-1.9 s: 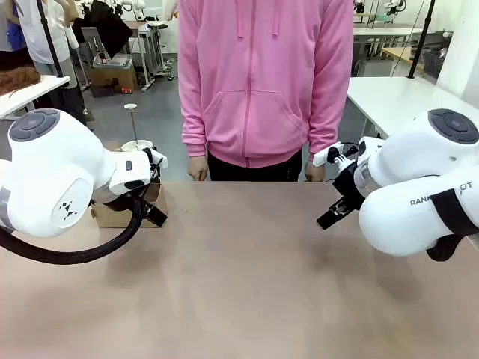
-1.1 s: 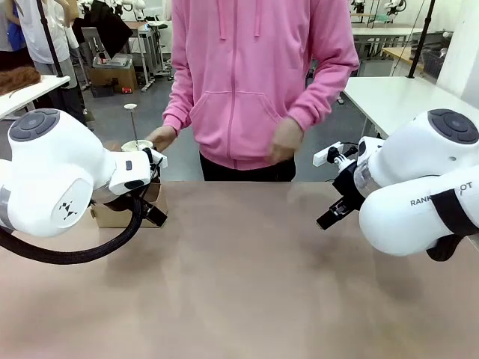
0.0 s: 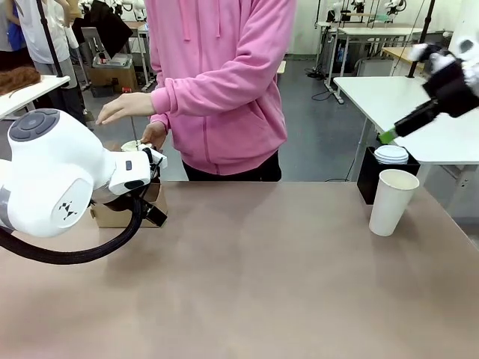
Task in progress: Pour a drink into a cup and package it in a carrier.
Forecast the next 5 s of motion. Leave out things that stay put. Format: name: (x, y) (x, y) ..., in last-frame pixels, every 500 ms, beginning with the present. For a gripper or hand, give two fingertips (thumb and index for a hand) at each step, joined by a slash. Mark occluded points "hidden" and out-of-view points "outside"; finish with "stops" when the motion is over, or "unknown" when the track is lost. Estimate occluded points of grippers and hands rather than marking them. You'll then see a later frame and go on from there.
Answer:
glass French press: (142, 168) (142, 168) (142, 168) (142, 168) (142, 168) (142, 168) (142, 168) (144, 167) (158, 157) (187, 116) (188, 101)
white paper cup: (392, 203) (392, 203) (392, 203) (392, 203) (392, 203) (392, 203) (392, 203) (392, 202) (391, 198) (394, 183) (338, 153)
hand on the left: (143, 141)/(150, 149) (142, 141)/(150, 149) (142, 141)/(150, 149) (143, 141)/(150, 150) (144, 142)/(151, 150) (144, 143)/(151, 151) (144, 143)/(151, 151) (148, 144)/(154, 152) (155, 145)/(160, 153) outside (180, 70)/(176, 81)
hand on the right: (107, 120)/(97, 123) (111, 130)/(100, 133) (114, 138)/(103, 141) (117, 141)/(105, 145) (120, 144)/(107, 148) (121, 146)/(110, 148) (125, 147)/(114, 150) (127, 146)/(115, 147) (145, 133)/(132, 133) (183, 86)/(169, 83) (188, 67)/(175, 64)
robot's right gripper: (396, 130)/(381, 140) (424, 154)/(419, 164) (418, 150)/(413, 162) (453, 159)/(455, 172) (427, 184)/(429, 199) (412, 191)/(412, 206) (397, 195)/(397, 210) (382, 194)/(381, 207) (379, 193)/(377, 205) (385, 183)/(383, 193) (333, 148)/(325, 155)

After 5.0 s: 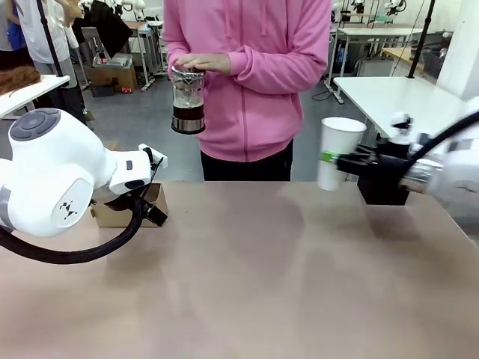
glass French press: (188, 101) (180, 113) (207, 120) (255, 123) (268, 126) (269, 123) (272, 120) (276, 120) (269, 132) (243, 134) (170, 154)
white paper cup: (338, 153) (299, 164) stops
hand on the left: (180, 70)/(176, 81) (171, 83)/(165, 96) (196, 87)/(191, 107) (248, 93)/(242, 108) (274, 95)/(265, 106) (281, 90)/(275, 102) (286, 90)/(281, 100) (291, 90)/(286, 100) (269, 99)/(262, 114) (232, 103)/(227, 120) (170, 127)/(170, 138)
hand on the right: (188, 67)/(175, 64) (181, 79)/(168, 79) (212, 84)/(201, 84) (254, 81)/(266, 91) (276, 88)/(297, 106) (282, 91)/(302, 114) (287, 93)/(307, 118) (291, 93)/(311, 120) (269, 91)/(287, 105) (242, 95)/(240, 98) (170, 123)/(157, 122)
robot's right gripper: (333, 148)/(325, 155) (293, 158)/(283, 164) stops

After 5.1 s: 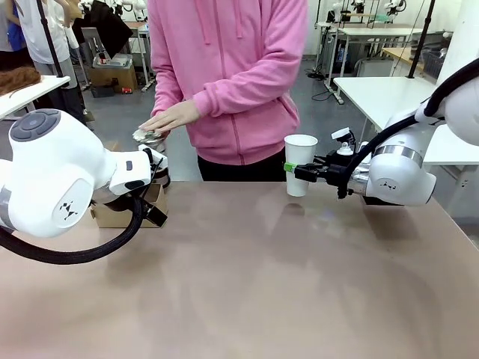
glass French press: (153, 159) (141, 166) stops
white plastic lid: hidden hidden hidden hidden (391, 109) (319, 110) (302, 139) (302, 144) (303, 143) stops
hand on the left: (157, 133)/(157, 143) (148, 141)/(153, 149) (184, 170)/(181, 175) (232, 170)/(233, 176) (269, 159)/(270, 185) (285, 150)/(287, 188) (286, 150)/(291, 187) (287, 151)/(293, 187) (230, 146)/(238, 173) (174, 141)/(182, 159) (133, 137)/(142, 147)
hand on the right: (153, 129)/(139, 128) (142, 137)/(127, 136) (257, 135)/(259, 141) (349, 136)/(364, 133) (374, 119)/(397, 118) (314, 97)/(320, 114) (282, 133)/(297, 146) (286, 140)/(295, 153) outside outside outside

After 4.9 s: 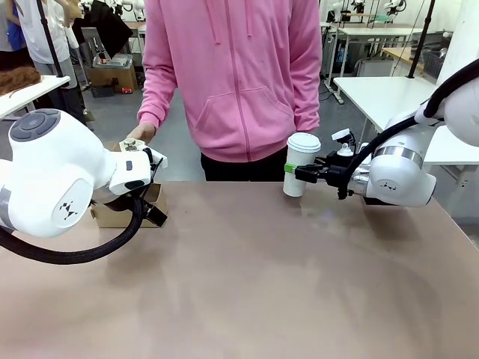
glass French press: (138, 168) (165, 160) (232, 138) (289, 123) (315, 98) (323, 90) hidden hidden hidden hidden hidden
white paper cup: (299, 166) (305, 149) (324, 102) (339, 76) stops
white plastic lid: (304, 141) (310, 122) (330, 67) (347, 32) stops
hand on the left: (128, 138)/(137, 147) (162, 130)/(166, 143) (221, 113)/(218, 129) (275, 108)/(276, 117) (308, 92)/(306, 99) (316, 82)/(314, 90) outside outside outside outside outside
robot's left gripper: (165, 225)/(138, 207) (165, 225)/(138, 207) (165, 225)/(138, 207) (165, 225)/(138, 207) (165, 225)/(138, 207) (165, 225)/(138, 207) (158, 214)/(129, 198) (147, 161)/(108, 150) (134, 144)/(94, 140) (138, 163)/(102, 161) (123, 154)/(114, 154)
robot's right gripper: (295, 161)/(284, 167) (299, 145)/(289, 152) (318, 91)/(309, 97) (326, 72)/(317, 80) stops

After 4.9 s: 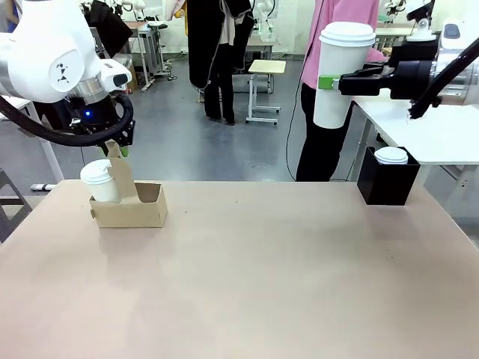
white paper cup: (340, 78) (340, 78) (340, 78) (340, 78) (340, 78) (340, 78) (340, 78) (340, 78) (340, 78) (332, 86) (312, 115)
white plastic lid: (347, 34) (347, 34) (347, 34) (347, 34) (347, 34) (347, 34) (347, 34) (347, 34) (347, 34) (339, 43) (317, 76)
cardboard cup carrier: (128, 197) (128, 197) (129, 197) (137, 183) (178, 184) (215, 217) (225, 246) (227, 257) stops
white lidded cup: (105, 190) (105, 190) (105, 189) (112, 173) (149, 173) (187, 205) (200, 234) (204, 246) stops
hand on the left: outside outside outside outside (296, 106)/(292, 109) (282, 106)/(278, 109) outside outside outside outside outside
hand on the right: outside outside outside outside outside outside (294, 107)/(299, 111) (290, 109)/(294, 112) (289, 118)/(292, 121) (289, 126)/(290, 131) (278, 131)/(281, 135)
robot's left gripper: (125, 155)/(112, 154) (120, 157)/(120, 157) (121, 157)/(121, 157) (122, 138)/(122, 138) (167, 120)/(167, 120) (211, 159)/(211, 159) (222, 195)/(222, 195) (229, 211)/(229, 211) (230, 211)/(230, 211) (233, 207)/(230, 207) (224, 163)/(204, 163)
robot's right gripper: (327, 74)/(318, 81) (327, 74)/(318, 81) (327, 74)/(318, 81) (327, 74)/(318, 81) (327, 73)/(318, 81) (327, 74)/(318, 81) (327, 74)/(318, 81) (327, 74)/(318, 81) (327, 74)/(318, 81) (326, 74)/(317, 82) (298, 112)/(297, 123)

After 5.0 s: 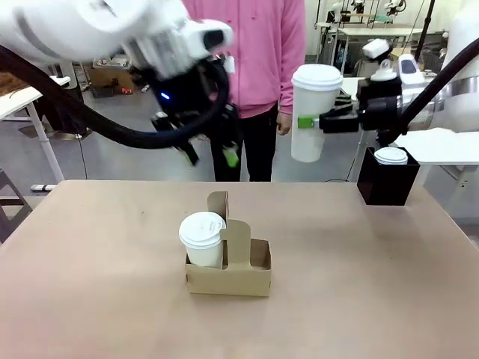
white paper cup: (312, 115) (307, 139) (303, 158) (284, 178) (264, 202) (258, 216) (256, 227) (259, 235) (259, 241) (257, 245) (256, 246)
white plastic lid: (317, 76) (312, 104) (308, 125) (288, 145) (267, 168) (260, 181) (257, 193) (260, 203) (260, 213) (259, 222) (257, 223)
hand on the left: outside outside (201, 148)/(198, 153) (207, 165)/(203, 169) (209, 179)/(203, 184) (200, 182)/(194, 187) (200, 182)/(194, 188) (208, 181)/(202, 186) (212, 179)/(206, 184) stops
hand on the right: (278, 131)/(281, 135) (279, 139)/(282, 144) outside outside (295, 160)/(299, 166) (293, 169)/(297, 175) (295, 173)/(299, 179) (303, 174)/(307, 180) (306, 176)/(311, 181) stops
robot's left gripper: (224, 163)/(204, 163) (142, 152)/(131, 148) (135, 171)/(129, 160) (124, 172)/(120, 159) (86, 197)/(92, 173) (63, 212)/(74, 183) (59, 220)/(73, 190) stops
robot's right gripper: (298, 112)/(297, 123) (283, 145)/(291, 163) (283, 152)/(291, 170) (267, 170)/(276, 187) (244, 197)/(256, 213) (238, 209)/(250, 224) (235, 224)/(249, 239) (238, 229)/(253, 246) (239, 238)/(255, 258) (238, 241)/(257, 264) (246, 233)/(265, 256)

